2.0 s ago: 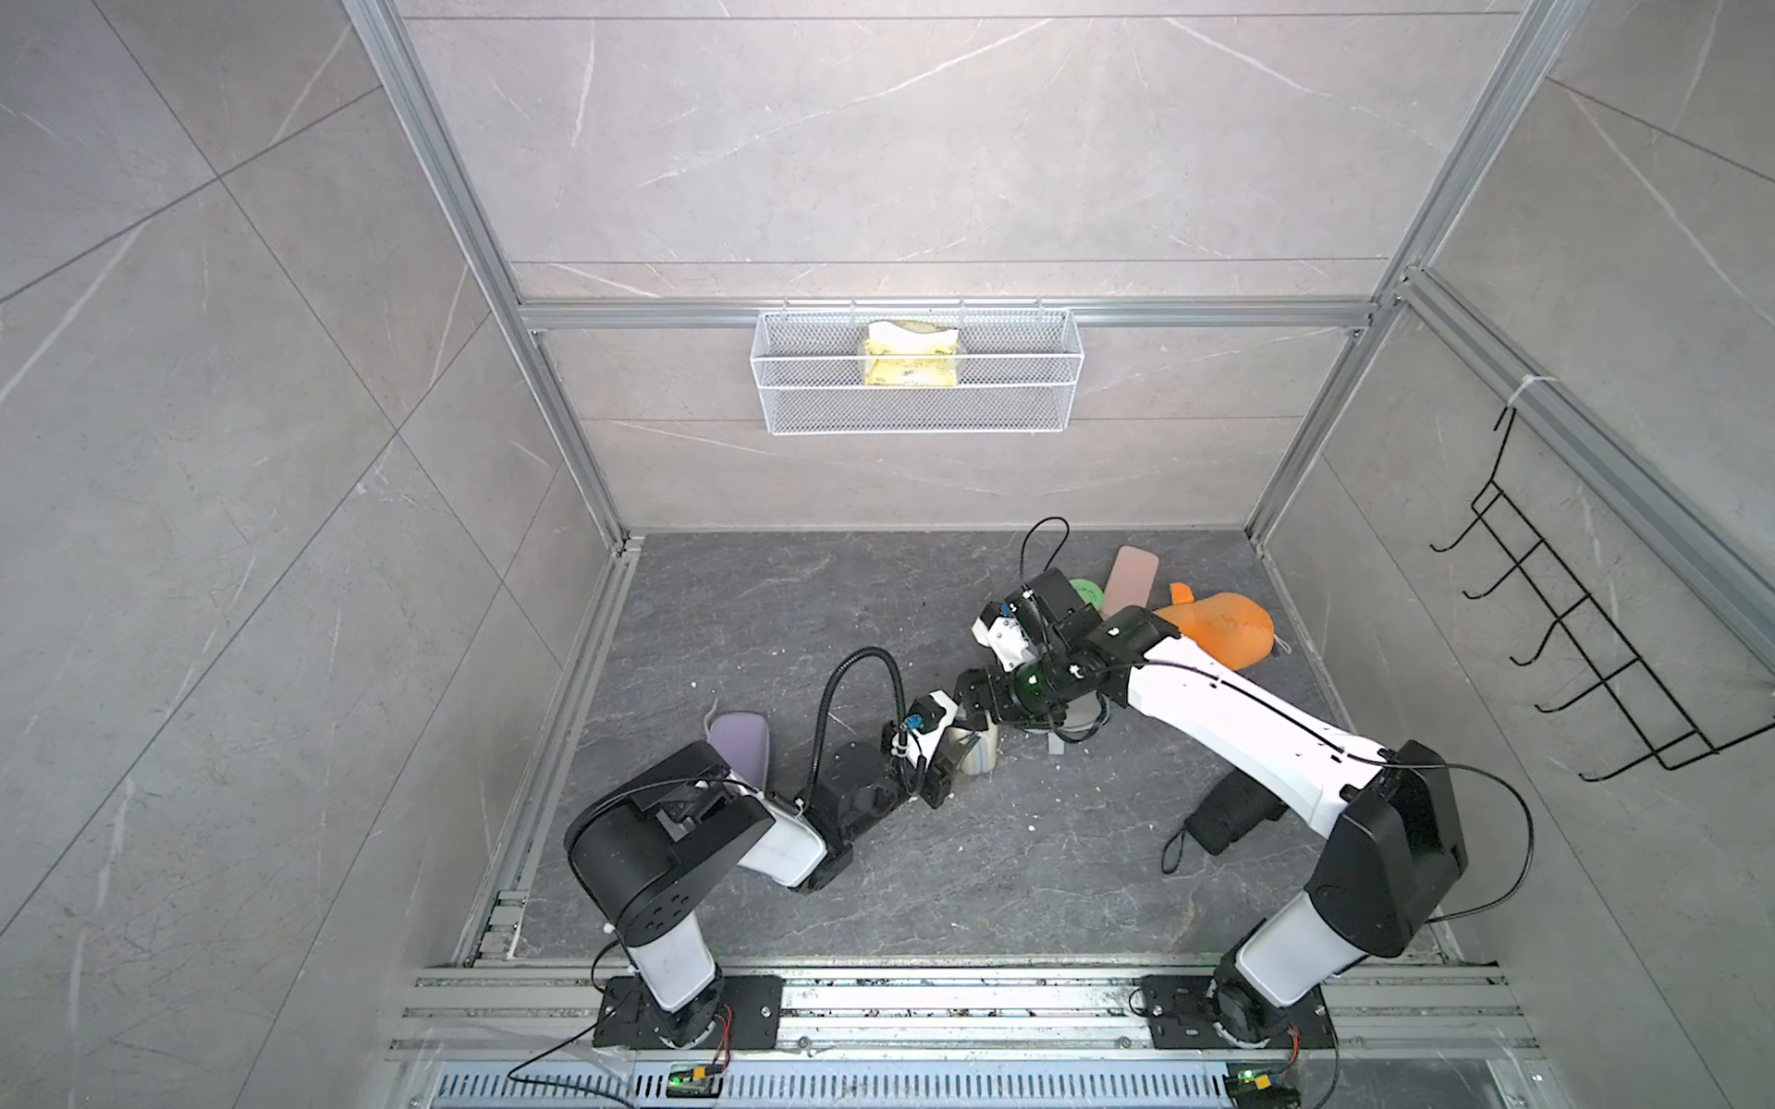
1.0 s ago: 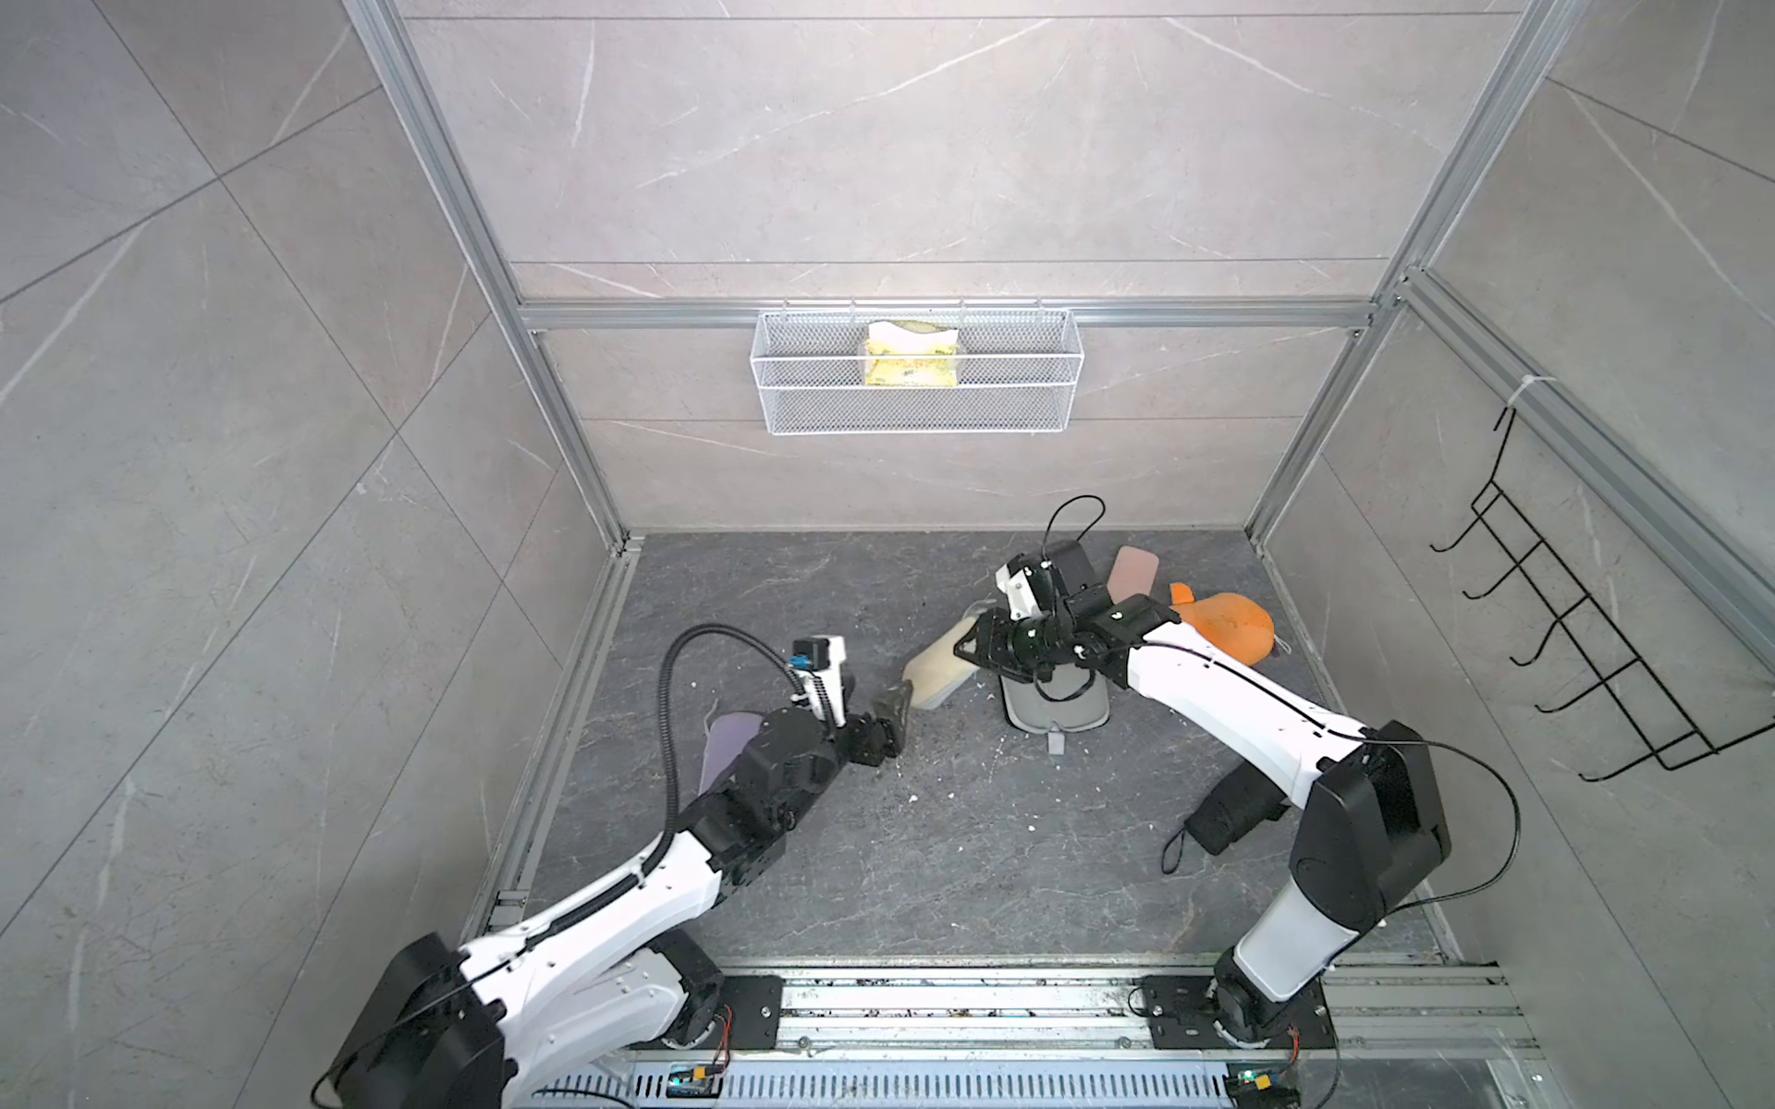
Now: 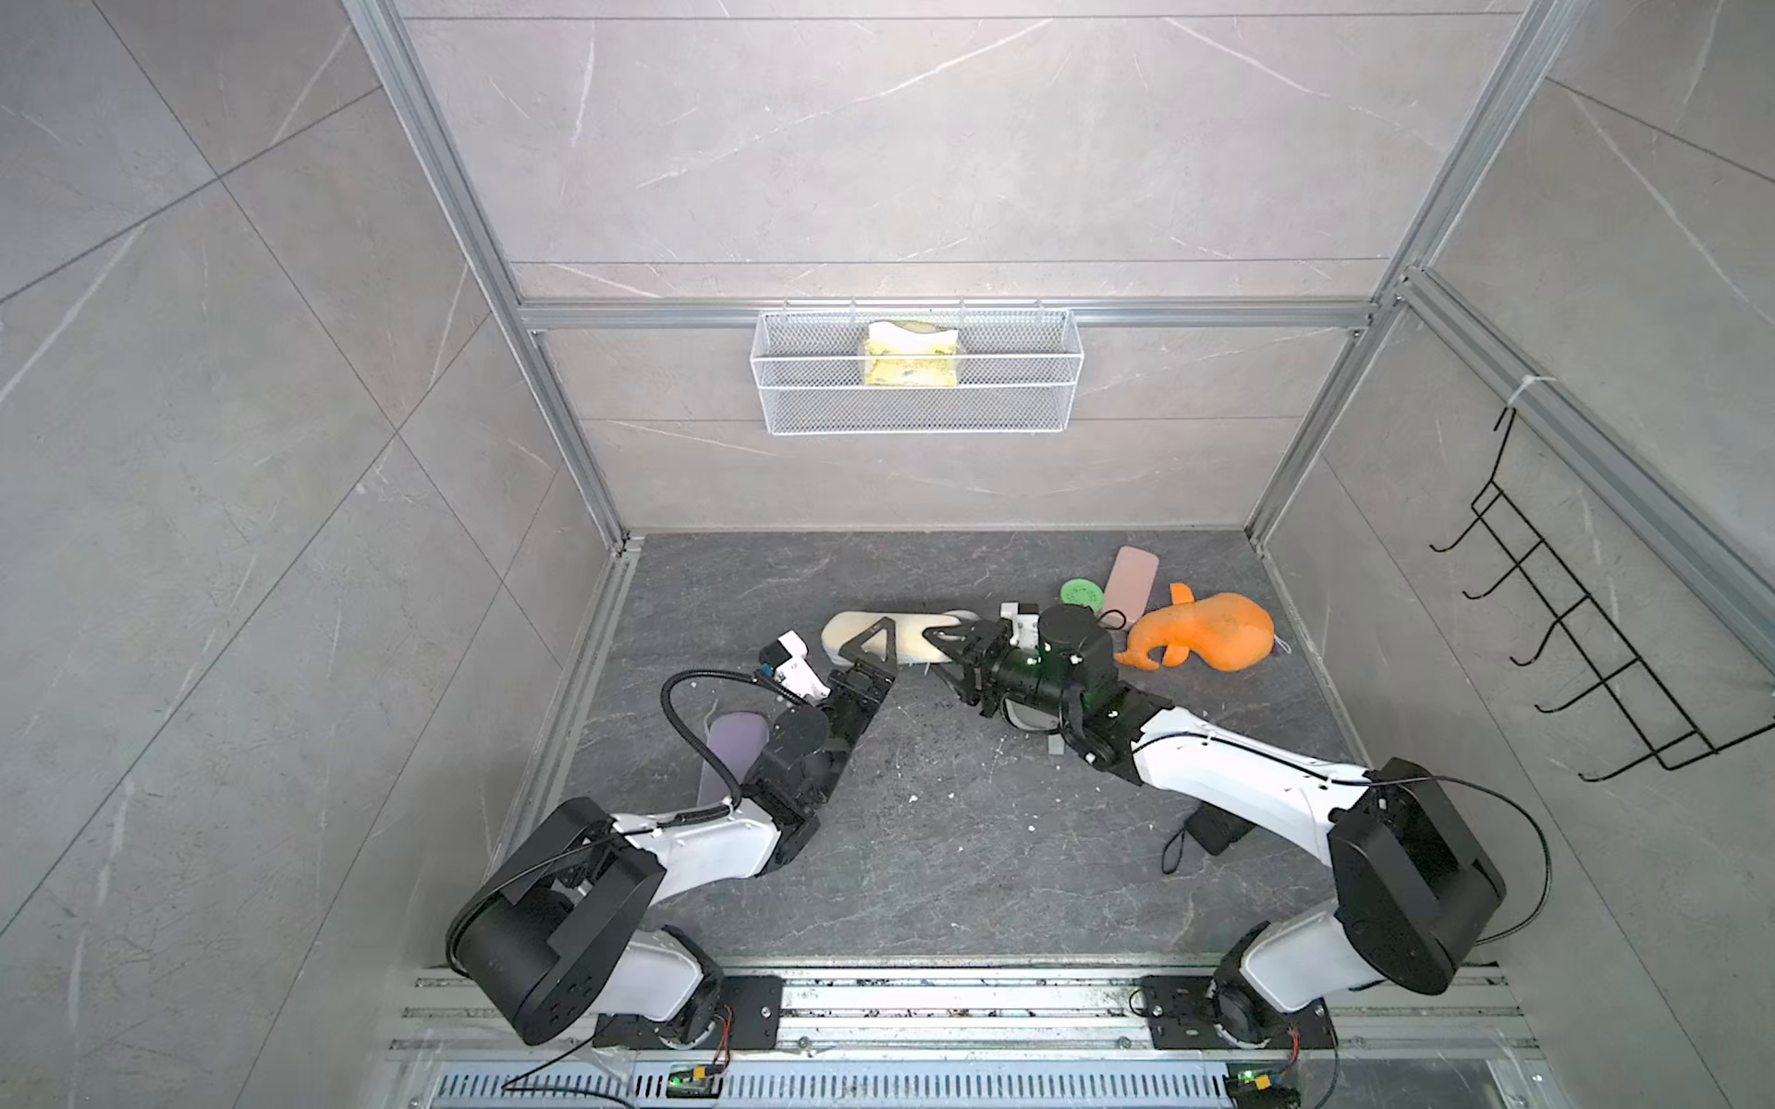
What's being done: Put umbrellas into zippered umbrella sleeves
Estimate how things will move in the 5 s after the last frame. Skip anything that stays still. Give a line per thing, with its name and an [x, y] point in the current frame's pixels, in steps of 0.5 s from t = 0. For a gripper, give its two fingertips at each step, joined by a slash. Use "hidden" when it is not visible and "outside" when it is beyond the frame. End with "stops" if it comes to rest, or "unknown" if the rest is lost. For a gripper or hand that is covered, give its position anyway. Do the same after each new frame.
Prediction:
beige zippered umbrella sleeve: [896, 638] [890, 635] [879, 627] [882, 627] [885, 627] [885, 627] [876, 638] [886, 634] [890, 652] [900, 717] [879, 762]
robot's left gripper: [876, 656]/[892, 622] [887, 636]/[894, 614] [877, 629]/[883, 615] [877, 624]/[888, 611] [888, 630]/[899, 617] [886, 630]/[898, 618] [870, 637]/[884, 625] [885, 631]/[894, 618] [898, 662]/[907, 649] [900, 723]/[913, 711] [864, 763]/[904, 738]
robot's right gripper: [923, 635]/[926, 656] [919, 635]/[920, 659] [925, 656]/[933, 695] [914, 703]/[938, 702] [904, 676]/[924, 675] [912, 676]/[914, 675] [943, 681]/[945, 680] [953, 663]/[954, 662] [974, 637]/[1001, 618] [962, 680]/[997, 678] [915, 745]/[954, 746]

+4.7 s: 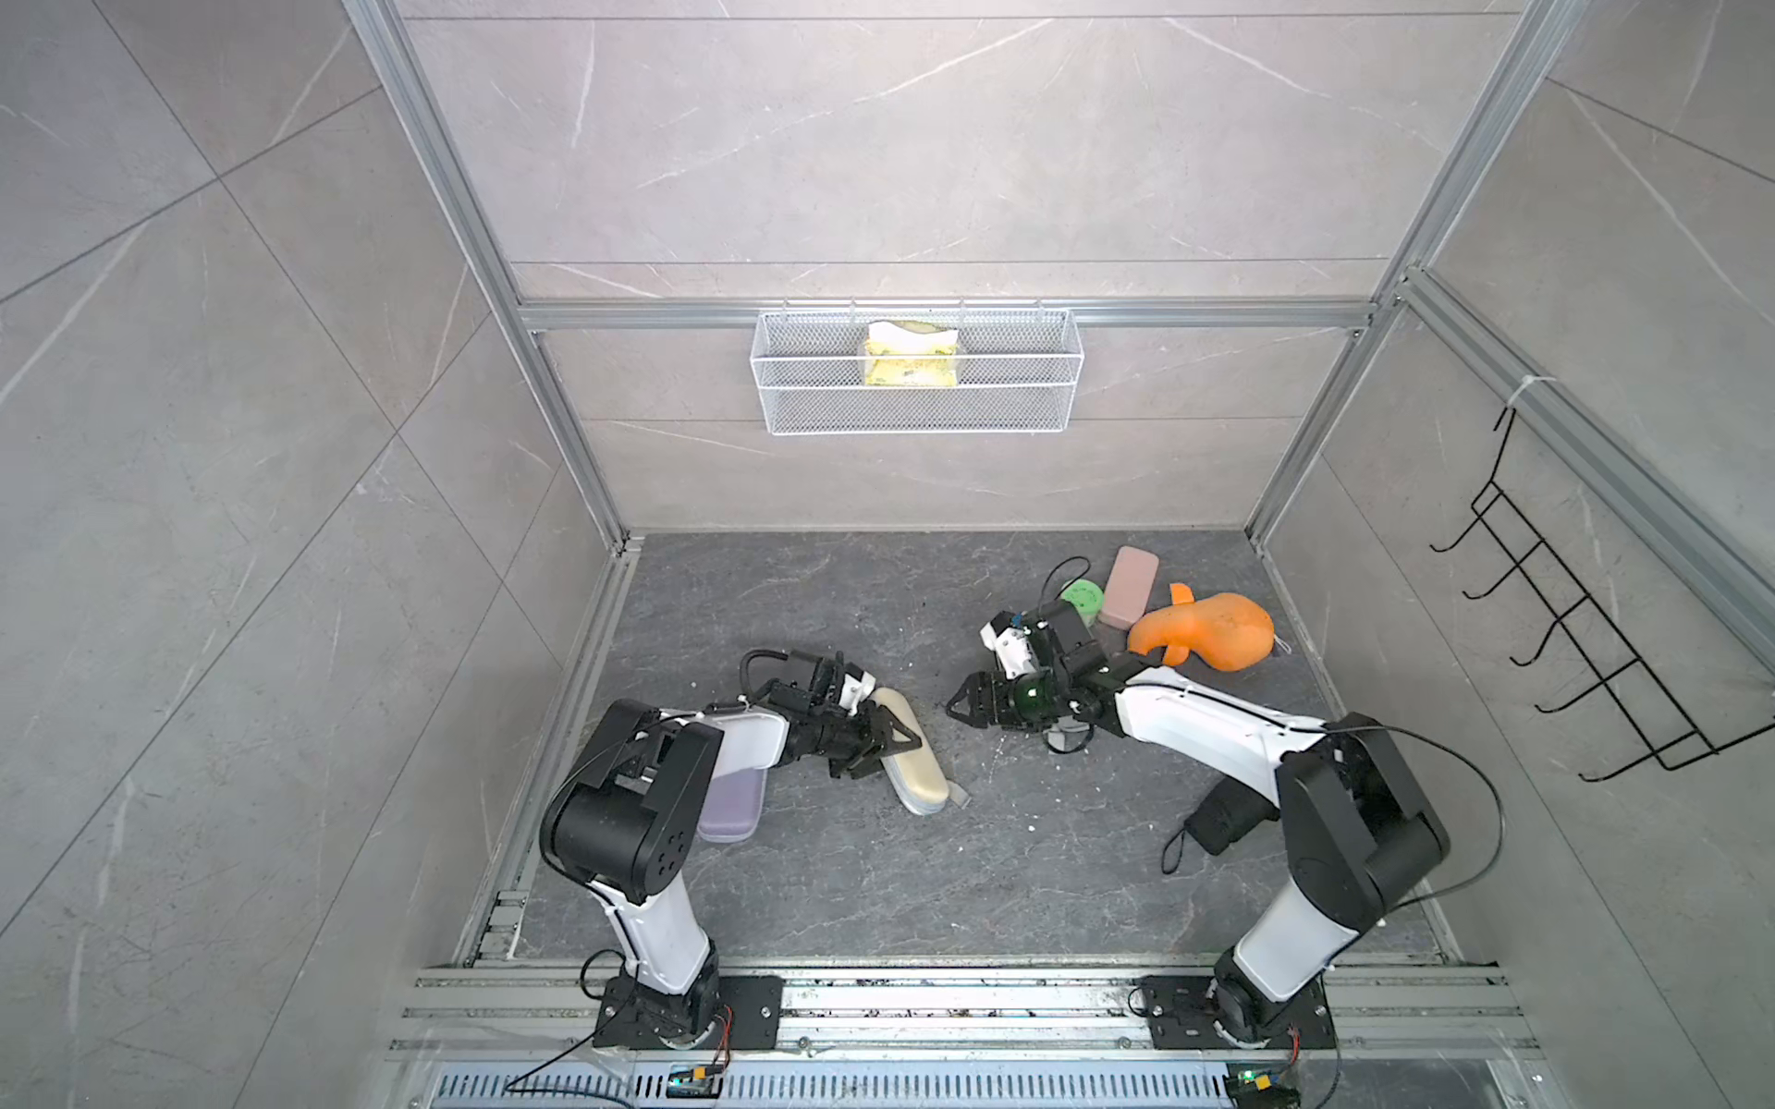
beige zippered umbrella sleeve: [907, 751] [861, 769] [818, 785] stops
black zippered sleeve with grey lining: [1051, 679] [1051, 679] [1051, 679] [1051, 679] [1051, 679] [1034, 706] [1018, 731] [1007, 749] stops
folded black umbrella: [1237, 804] hidden hidden [1237, 804] [1237, 804] [1237, 804] [1237, 804] [1237, 804] [1236, 803] [1225, 796] [1186, 774]
robot's left gripper: [900, 758]/[918, 743] [845, 746]/[886, 720] [815, 742]/[853, 718] [800, 728]/[844, 705] [827, 727]/[874, 707] [834, 728]/[881, 708] [896, 707]/[943, 692] [928, 712]/[975, 701] [938, 725]/[975, 714] [952, 729]/[973, 722] [954, 728]/[973, 721]
robot's right gripper: [947, 711]/[983, 715] [889, 763]/[929, 765] [822, 788]/[861, 791] [950, 683]/[999, 677] [1001, 693]/[1046, 682] [997, 710]/[1013, 707] [974, 744]/[1021, 743] [1200, 712]/[1259, 745] [1217, 755]/[1267, 792] [1232, 759]/[1247, 771] [1174, 730]/[1223, 755]

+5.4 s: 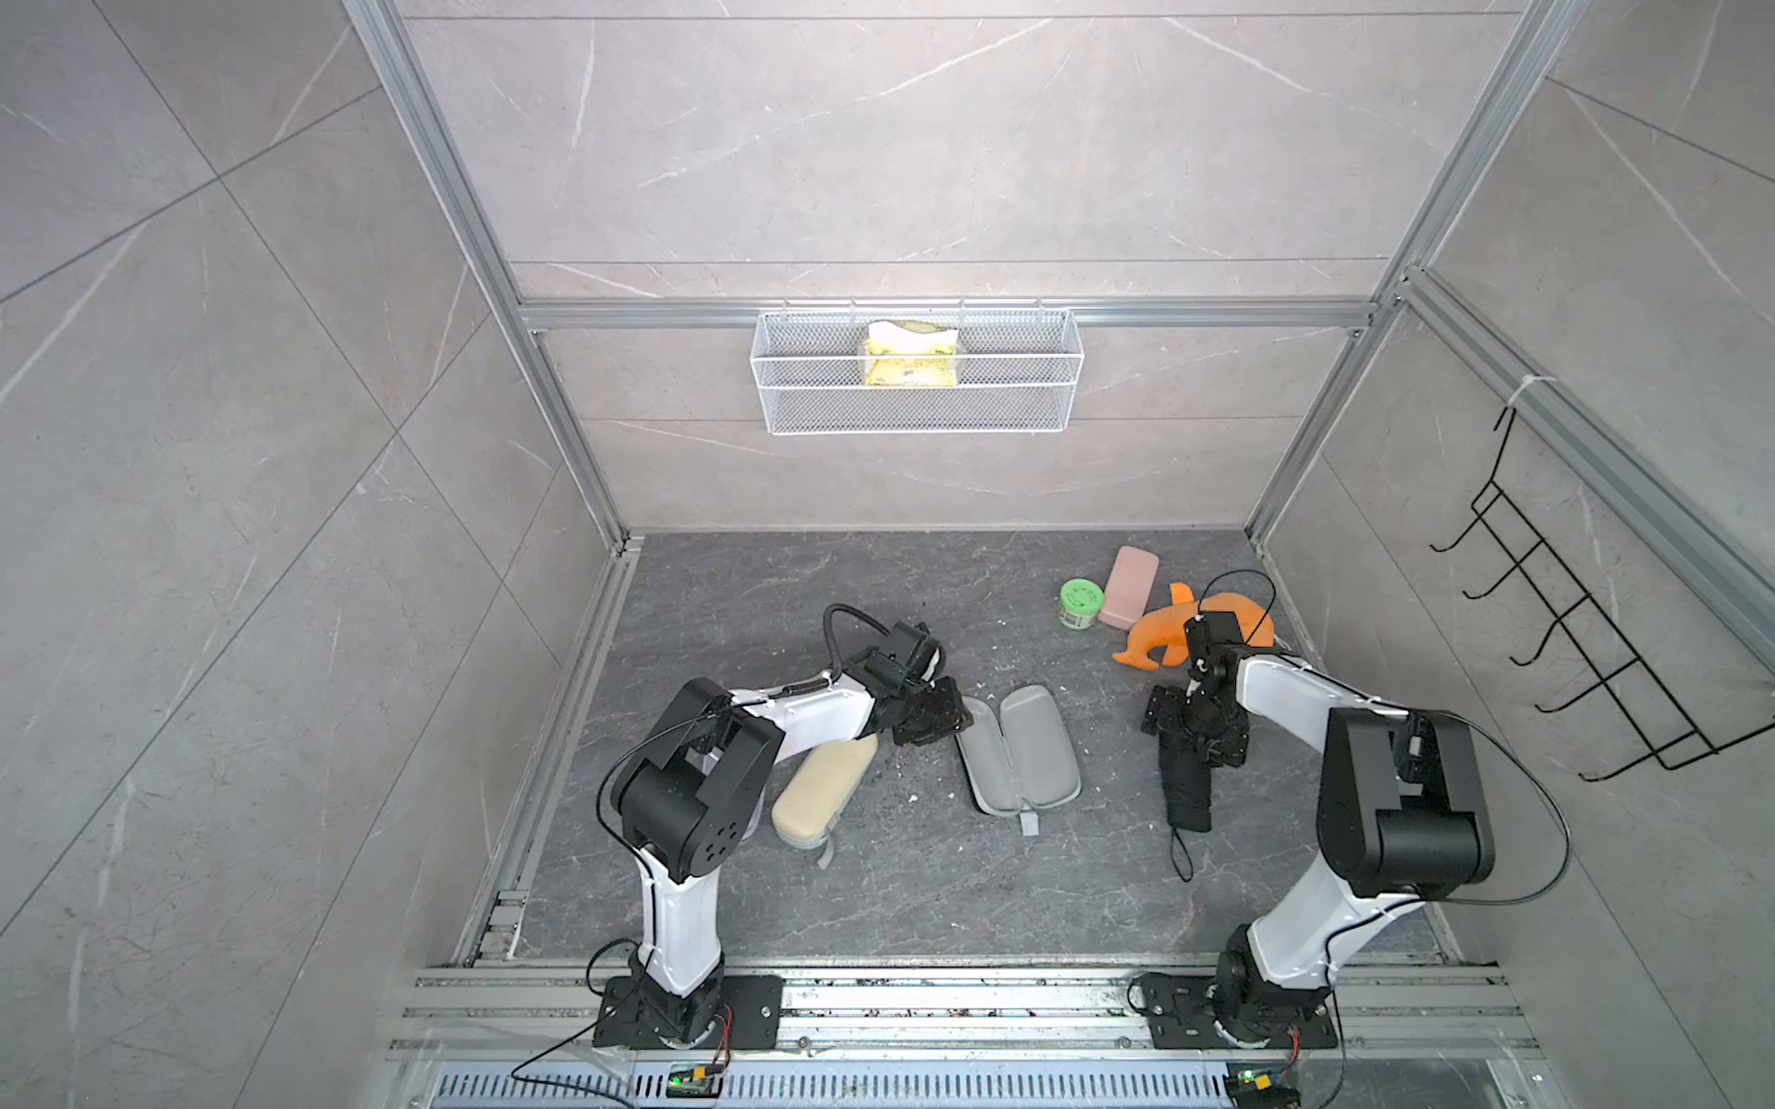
black zippered sleeve with grey lining: [1018, 751] [1021, 760] [1030, 768] [1038, 774] [1040, 776] [1042, 776] [1048, 776] stops
folded black umbrella: [1184, 774] [1165, 765] [1054, 692] [1021, 724] [1021, 770] [1034, 714] [1040, 688] [1026, 779] stops
robot's left gripper: [955, 729]/[973, 722] [962, 727]/[971, 724] [971, 744]/[977, 742] [973, 757]/[976, 755] [976, 752]/[978, 751] [978, 756]/[980, 755] stops
robot's right gripper: [1151, 733]/[1210, 755] [1152, 723]/[1179, 732] [1047, 631]/[1074, 640] [1013, 678]/[1041, 681] [1003, 723]/[1030, 723] [1020, 662]/[1047, 664] [1025, 632]/[1054, 633] [1010, 720]/[1038, 721] [1005, 741]/[1032, 743] stops

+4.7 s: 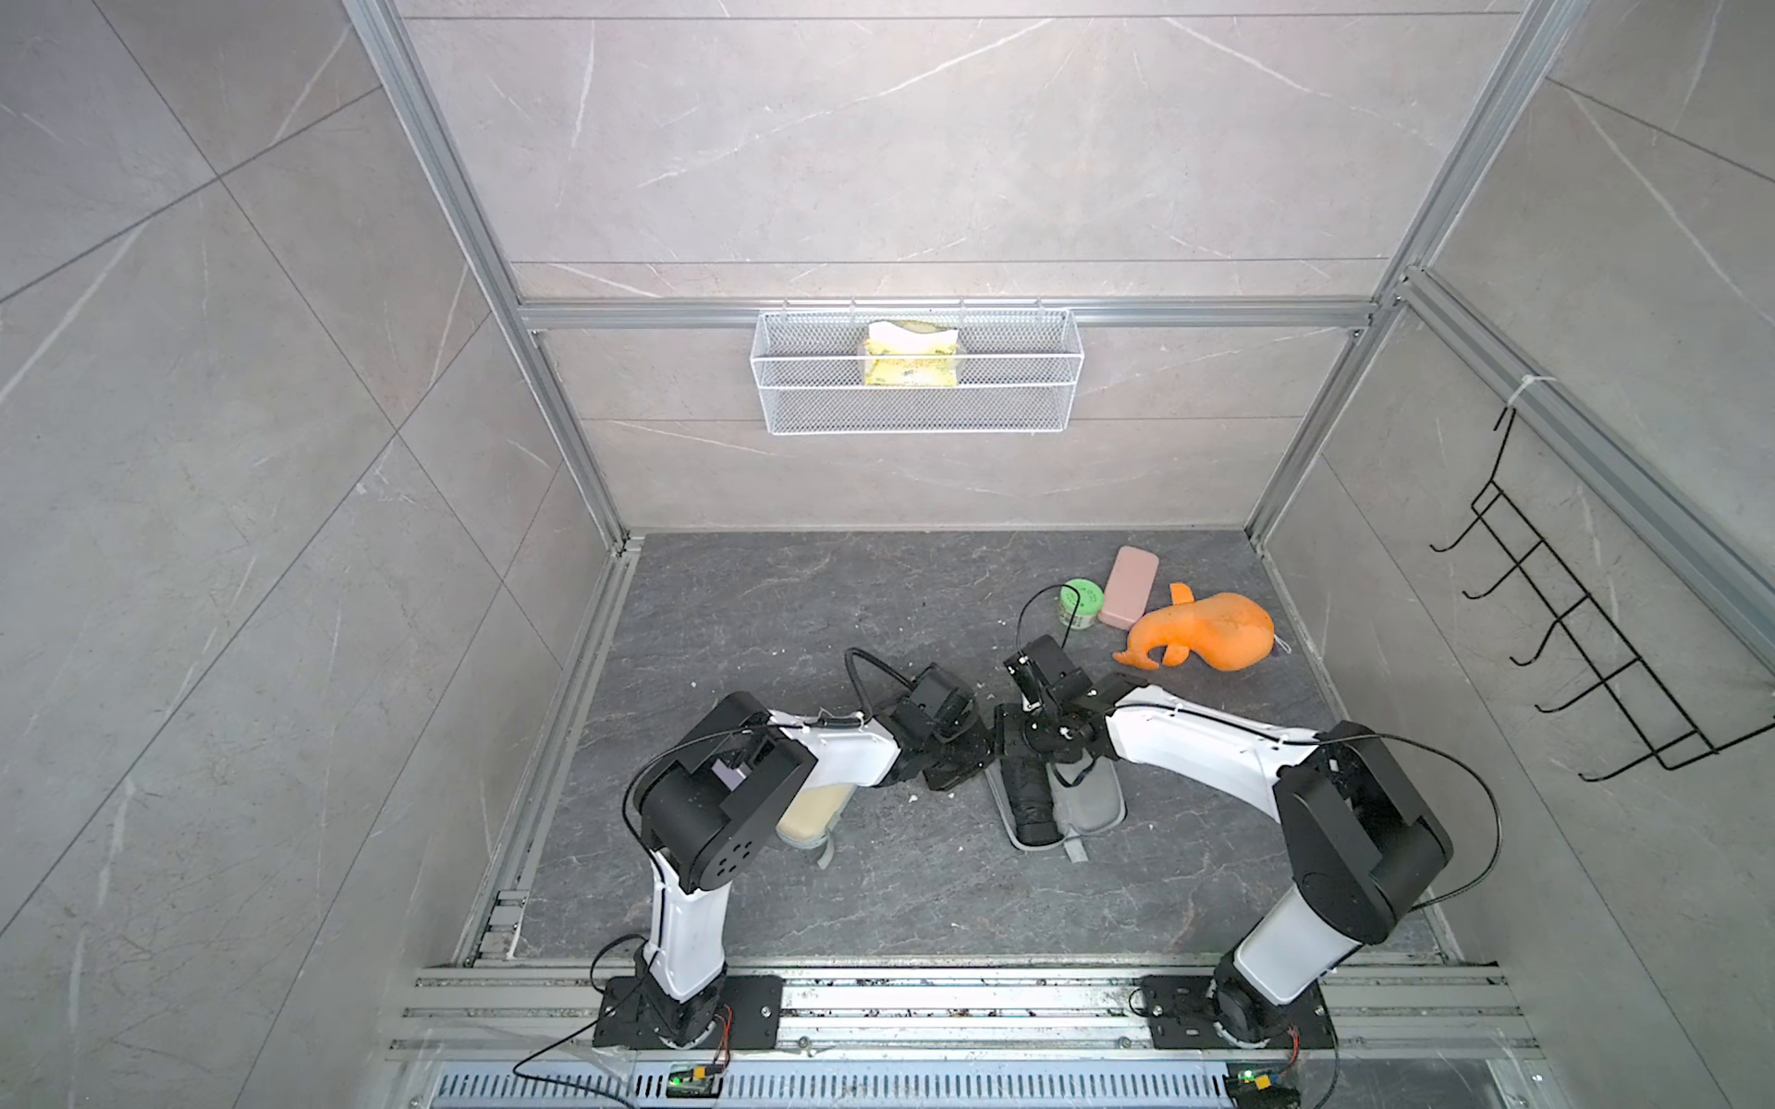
black zippered sleeve with grey lining: [1054, 785] [1054, 790] [1051, 790] [1049, 789] [1047, 787] [1047, 786] [1035, 786] [1018, 787] [1018, 787] [1001, 776] [987, 766]
robot's right gripper: [993, 740]/[1034, 743] [995, 750]/[1023, 752] [991, 751]/[1025, 753] [996, 733]/[1042, 736] [1007, 762]/[1038, 764] [1079, 725]/[1128, 743] [1020, 748]/[1055, 768] [999, 758]/[1032, 778] [1039, 776]/[1074, 797] [972, 794]/[1003, 810] [1024, 780]/[1068, 773]

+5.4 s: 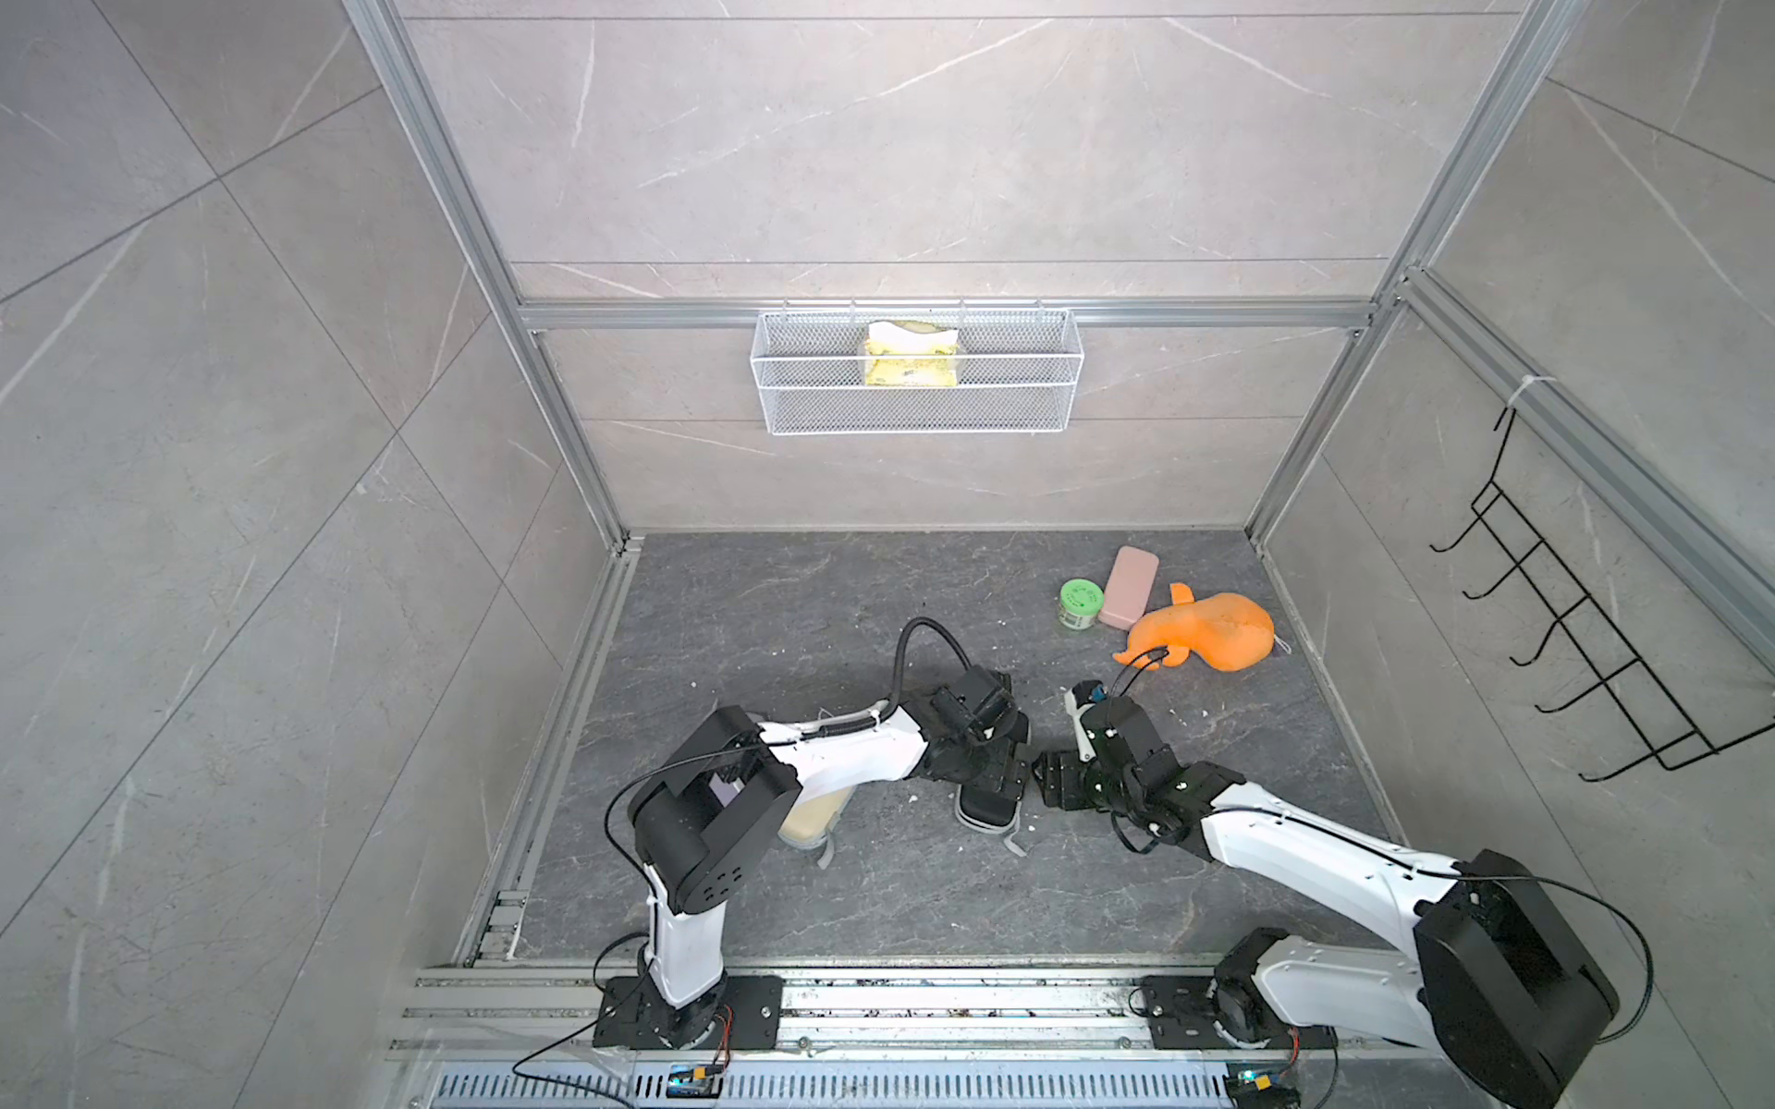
black zippered sleeve with grey lining: [996, 768] [993, 768] [988, 768] [956, 761] [949, 760] [951, 760] [956, 765] [961, 777] [961, 783] [968, 788] [977, 793]
robot's left gripper: [960, 766]/[1024, 779] [954, 762]/[1019, 784] [959, 770]/[1017, 792] [929, 765]/[977, 793] [926, 766]/[969, 793] [934, 767]/[976, 794] [934, 767]/[974, 794] [941, 783]/[978, 812] [938, 784]/[973, 818] [947, 791]/[978, 825] [959, 797]/[987, 826]
robot's right gripper: [1033, 770]/[1079, 766] [1052, 772]/[1097, 776] [1052, 765]/[1093, 772] [1015, 780]/[1053, 769] [989, 804]/[1016, 784] [983, 781]/[995, 773] [999, 765]/[1002, 763] [1022, 753]/[1050, 746] [1027, 730]/[1076, 735] [1006, 758]/[1043, 786] [995, 764]/[1021, 794]

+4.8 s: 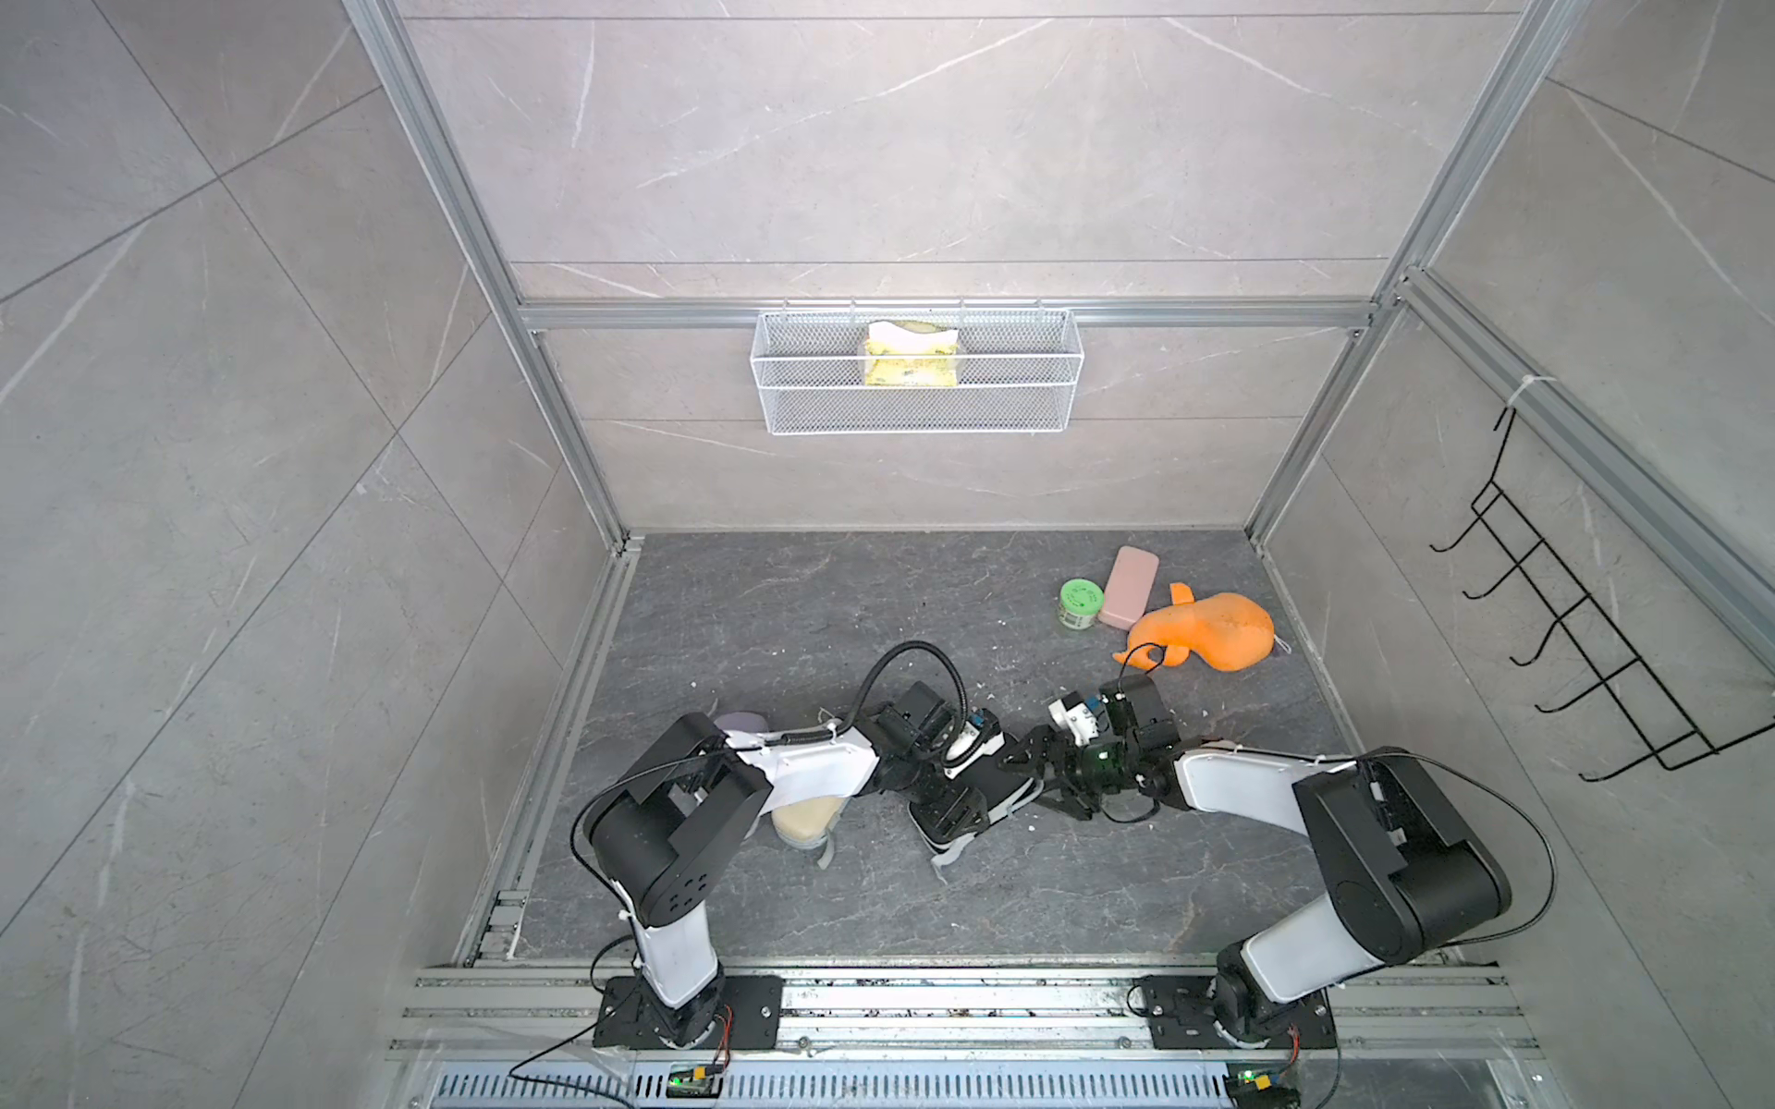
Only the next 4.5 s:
black zippered sleeve with grey lining: [976, 793] [979, 793] [979, 785] [977, 724] [965, 665] [952, 653] [945, 647] [940, 654] [926, 649] [951, 646]
robot's left gripper: [957, 796]/[985, 827] [962, 796]/[991, 824] [962, 778]/[1000, 813] [871, 666]/[931, 675] [877, 707]/[921, 675] [915, 667]/[932, 637] [919, 654]/[925, 639] [911, 656]/[917, 643] [899, 652]/[910, 639] [929, 647]/[943, 638]
robot's right gripper: [997, 766]/[1029, 797] [992, 759]/[1015, 790] [996, 757]/[1008, 774] [995, 691]/[1002, 706] [988, 643]/[992, 658] [974, 633]/[974, 649] [972, 626]/[971, 643] [974, 629]/[972, 662] [975, 692]/[997, 699] [964, 684]/[986, 683]

